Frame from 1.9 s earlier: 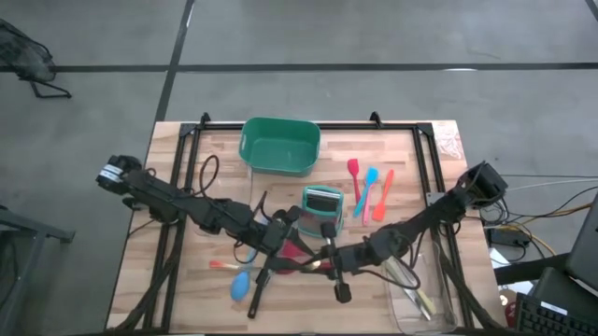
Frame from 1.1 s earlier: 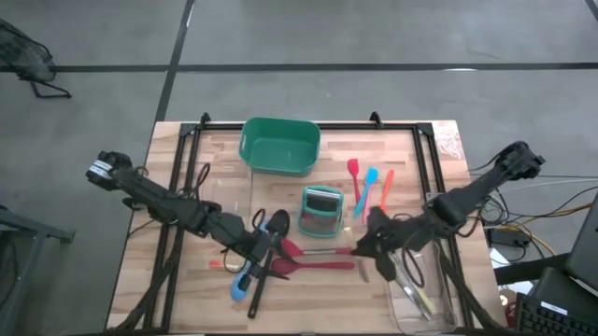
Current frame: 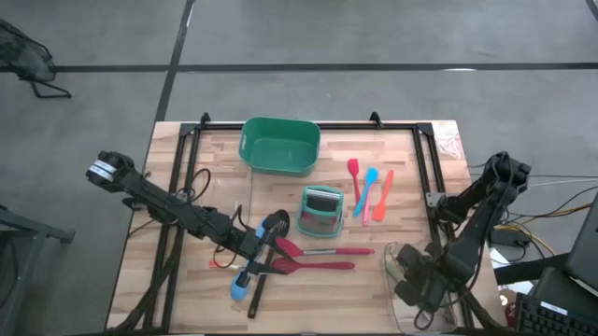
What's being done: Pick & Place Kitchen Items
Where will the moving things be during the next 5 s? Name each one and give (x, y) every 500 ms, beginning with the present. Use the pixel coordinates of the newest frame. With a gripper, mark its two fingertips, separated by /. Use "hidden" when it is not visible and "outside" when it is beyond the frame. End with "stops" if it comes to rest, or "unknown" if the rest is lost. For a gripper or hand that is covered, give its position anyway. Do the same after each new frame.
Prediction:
red-handled knife: (236, 267) (236, 267) (236, 267) (238, 267) (240, 268) (243, 268) (245, 269) (245, 270) (245, 270) (246, 271) (262, 277)
robot's left gripper: (293, 261)/(286, 274) (292, 262)/(286, 275) (253, 261)/(250, 272) (227, 264)/(226, 275) (230, 263)/(229, 274) (228, 262)/(227, 273) (229, 272)/(227, 283) (229, 261)/(229, 271) (231, 264)/(230, 272) (231, 270)/(230, 272) (249, 276)/(248, 278)
robot's right gripper: (410, 277)/(411, 275) (409, 278)/(412, 274) (408, 279)/(414, 272) (404, 272)/(408, 266) (392, 262)/(393, 259) (389, 258)/(389, 257) (385, 255)/(385, 254) (383, 255)/(383, 255) (382, 254)/(382, 254) (381, 256)/(381, 256) (374, 259)/(374, 259)

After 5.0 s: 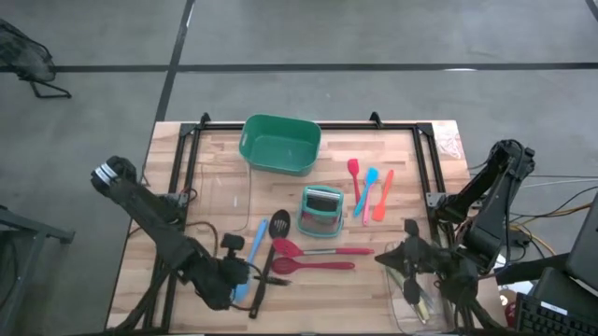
red-handled knife: (262, 277) (272, 295) (278, 295) (282, 300) (283, 301) (283, 301) (285, 301) (315, 292) (376, 274) (397, 274) (406, 276)
robot's left gripper: (249, 276)/(248, 278) (271, 294)/(269, 297) (281, 295)/(279, 298) (283, 300)/(281, 303) (283, 300)/(281, 303) (284, 299)/(281, 302) (285, 298)/(282, 302) (292, 282)/(286, 293) (296, 273)/(292, 284) stops
robot's right gripper: (374, 259)/(374, 259) (355, 272)/(354, 269) (320, 288)/(318, 272) (295, 303)/(292, 288) (283, 309)/(280, 296) (276, 308)/(274, 301) (279, 307)/(278, 306) (312, 305)/(311, 304) (375, 285)/(375, 285) (406, 289)/(406, 288) (406, 288)/(407, 287)

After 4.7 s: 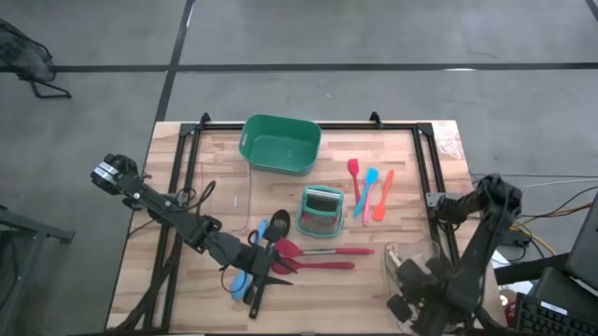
red-handled knife: (406, 274) (406, 277) (407, 279) (410, 285) (411, 289) (413, 294) stops
robot's left gripper: (297, 272)/(293, 283) (299, 271)/(295, 282) (300, 268)/(296, 279) (304, 256)/(301, 267) (305, 255)/(302, 267) (307, 247)/(305, 259) (311, 234)/(310, 244) (311, 233)/(310, 244) (311, 233)/(310, 244) (311, 233)/(310, 244) (285, 228)/(286, 237)
robot's right gripper: (405, 286)/(405, 285) (406, 289)/(407, 288) (401, 288)/(407, 282) (370, 254)/(370, 253) (374, 237)/(374, 237) stops

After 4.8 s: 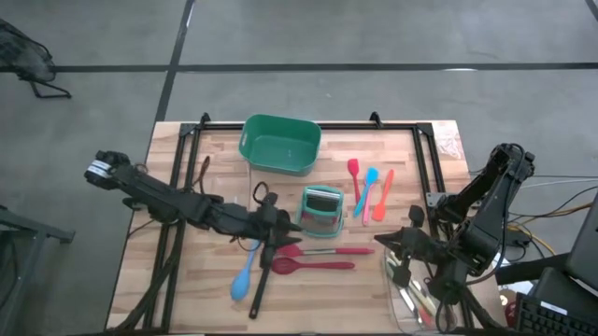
robot's left gripper: (301, 229)/(301, 239) (275, 229)/(277, 238) (282, 237)/(283, 246) (288, 247)/(288, 256) (290, 254)/(289, 263) (289, 257)/(288, 266) (288, 256)/(287, 265) (287, 253)/(285, 262) (286, 253)/(284, 261) (287, 249)/(285, 257) (285, 256)/(285, 258)
robot's right gripper: (374, 237)/(374, 237) (374, 237)/(374, 237) (374, 237)/(374, 237) (374, 237)/(374, 237) (372, 233)/(372, 233) (368, 232)/(368, 232) (365, 224)/(365, 224) stops

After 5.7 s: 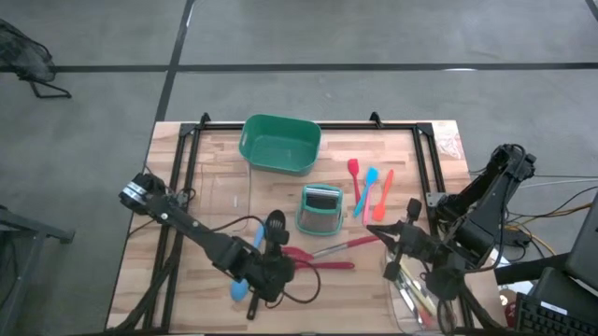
red spatula with steel shaft: (328, 248) (328, 242) (306, 158) (291, 120) (285, 131) (288, 132) (286, 130) (287, 131) (288, 135) (287, 138) (286, 140)
robot's left gripper: (293, 261)/(293, 263) (298, 249)/(297, 251) (278, 176)/(279, 178) (259, 143)/(259, 145) (256, 150)/(256, 152) (261, 150)/(260, 152) (260, 148)/(260, 150) (262, 147)/(263, 153) (265, 146)/(267, 155) (278, 192)/(278, 202) (275, 204)/(275, 213)
robot's right gripper: (366, 226)/(366, 226) (366, 226)/(366, 225) (366, 225)/(366, 225) (367, 224)/(367, 224) (367, 221)/(367, 221) (368, 217)/(368, 217) (366, 213)/(366, 213) (365, 209)/(365, 208) stops

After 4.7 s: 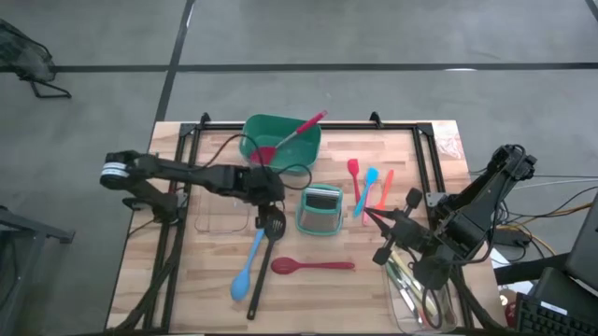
black slotted spoon: (265, 261) (265, 261) (265, 261) (265, 269) (263, 258) (262, 232) (264, 201) (267, 184) (269, 172) (269, 180) (270, 188)
robot's left gripper: (277, 198)/(278, 208) (278, 204)/(278, 214) (279, 207)/(278, 216) (279, 218)/(278, 218) (278, 212)/(278, 212) (275, 183)/(275, 183) (265, 137)/(265, 137) (261, 114)/(261, 114) (252, 127)/(252, 127) (252, 144)/(253, 144) (252, 148)/(253, 149)
robot's right gripper: (364, 209)/(364, 208) (364, 209)/(364, 209) (364, 209)/(364, 209) (364, 209)/(364, 209) (364, 209)/(364, 209) (364, 209)/(364, 209) (364, 209)/(364, 209) (362, 203)/(362, 202) (360, 197)/(360, 197) (360, 194)/(360, 194) (359, 192)/(359, 192)

